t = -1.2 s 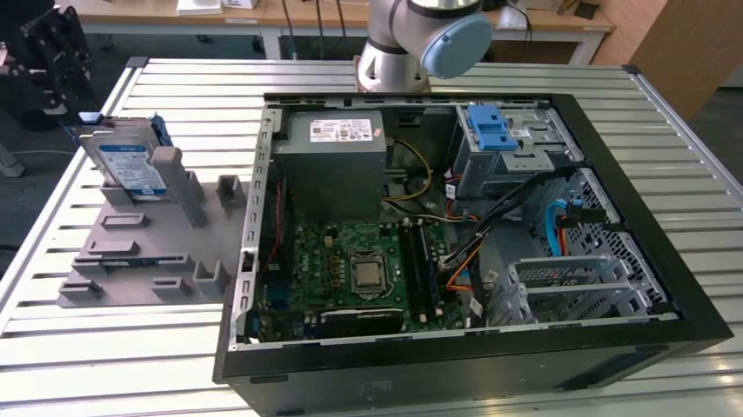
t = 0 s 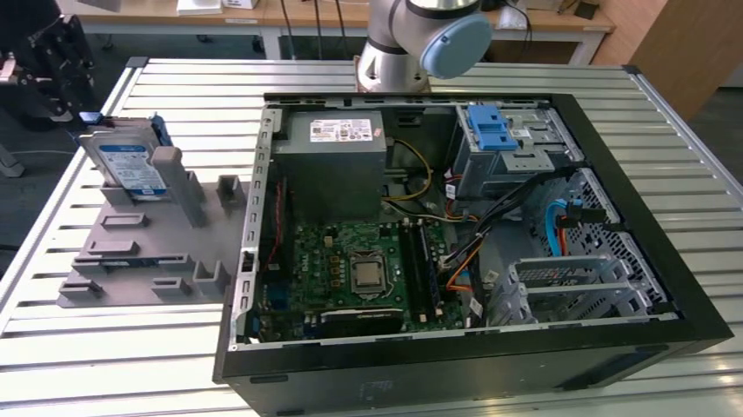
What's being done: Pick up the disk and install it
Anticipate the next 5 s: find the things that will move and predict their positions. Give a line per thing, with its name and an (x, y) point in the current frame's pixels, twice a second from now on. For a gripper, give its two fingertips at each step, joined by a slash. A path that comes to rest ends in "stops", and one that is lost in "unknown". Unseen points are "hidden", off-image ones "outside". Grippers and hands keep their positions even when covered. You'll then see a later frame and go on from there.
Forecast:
gripper: (95, 111)/(81, 133) (98, 116)/(85, 138) (101, 120)/(88, 143) (101, 121)/(89, 143) (103, 124)/(91, 146) (105, 127)/(92, 150) (106, 129)/(94, 152) stops

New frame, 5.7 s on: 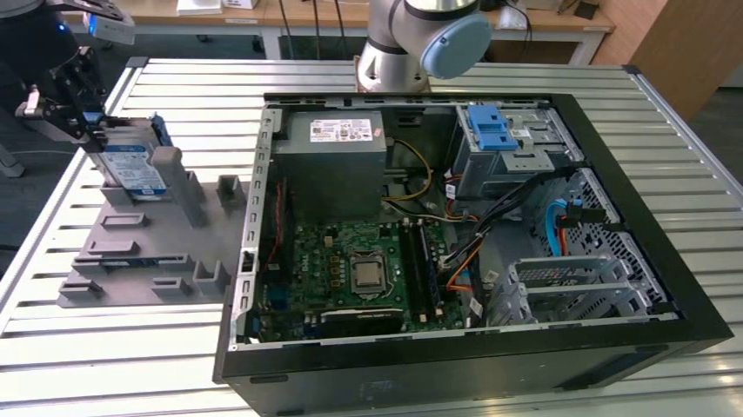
gripper: (107, 134)/(97, 153) (106, 137)/(98, 151) (106, 137)/(98, 151) (105, 136)/(98, 150) (103, 133)/(96, 148) (102, 132)/(95, 146) (101, 130)/(94, 144) (100, 129)/(92, 143) stops

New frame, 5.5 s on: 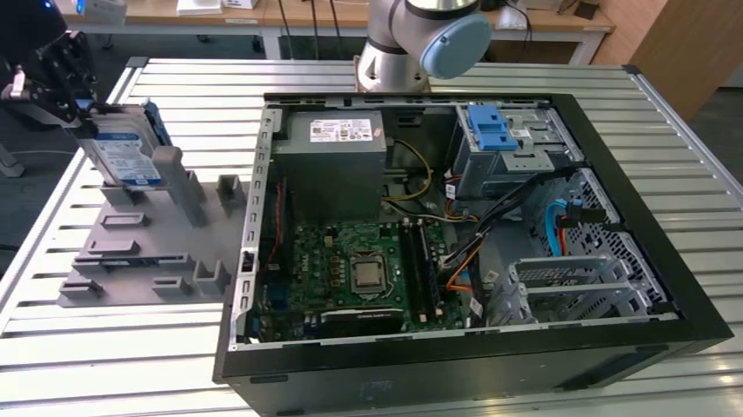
hard disk in blue caddy: (128, 147) (127, 146) (126, 145) (126, 144) (125, 142) (124, 140) (123, 138) (122, 137) stops
gripper: (97, 124)/(89, 138) (96, 123)/(88, 137) (96, 121)/(87, 135) (95, 120)/(87, 134) (94, 118)/(86, 132) (93, 116)/(84, 131) (92, 114)/(83, 129) (90, 112)/(82, 126) (89, 111)/(81, 125) stops

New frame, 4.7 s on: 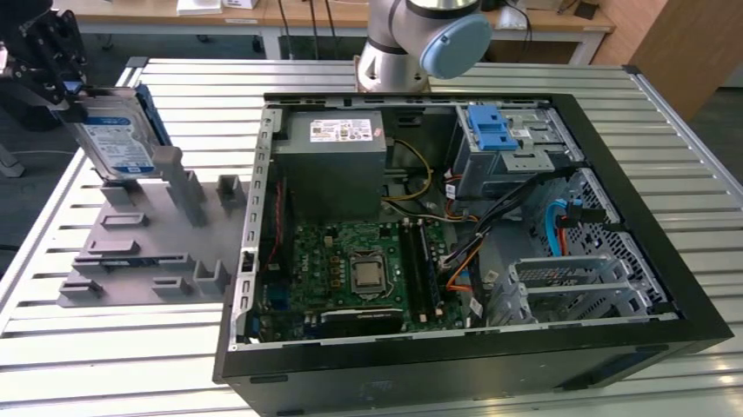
hard disk in blue caddy: (120, 133) (118, 131) (117, 129) (116, 127) (115, 125) (114, 123) (113, 120) (111, 117) (109, 115) (107, 111) (105, 107)
gripper: (88, 108)/(79, 122) (86, 105)/(77, 119) (85, 103)/(76, 117) (83, 101)/(74, 115) (82, 98)/(72, 112) (81, 96)/(71, 111) (79, 94)/(70, 108) (77, 91)/(68, 105) (75, 87)/(65, 102) (72, 83)/(63, 98) (70, 80)/(60, 94)

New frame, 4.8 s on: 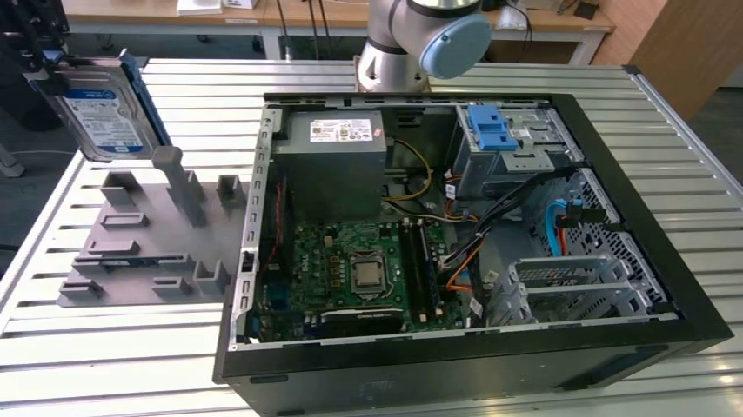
hard disk in blue caddy: (106, 109) (103, 104) (101, 99) (98, 95) (95, 89) (93, 85) (91, 82) (89, 78) (87, 75) (85, 72) (84, 68)
gripper: (71, 81)/(61, 95) (69, 77)/(58, 92) (64, 71)/(54, 85) (61, 65)/(50, 79) (57, 59)/(46, 72) (53, 52)/(41, 66) (50, 47)/(38, 61) (46, 41)/(34, 55) stops

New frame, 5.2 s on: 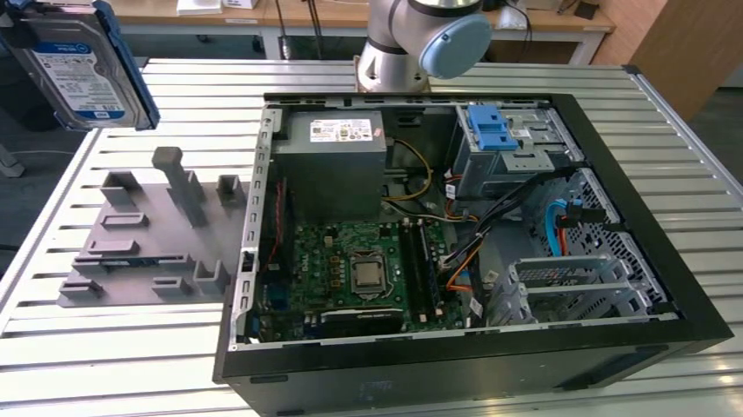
hard disk in blue caddy: (84, 67) (80, 60) (75, 52) (71, 43) (66, 34) (63, 33) (61, 34) (58, 36) (56, 37) (56, 39) (60, 41)
gripper: (43, 35)/(31, 48) (38, 26)/(25, 40) (32, 17)/(19, 31) (26, 8)/(13, 21) outside/(5, 10) outside outside outside outside outside (11, 1)/outside

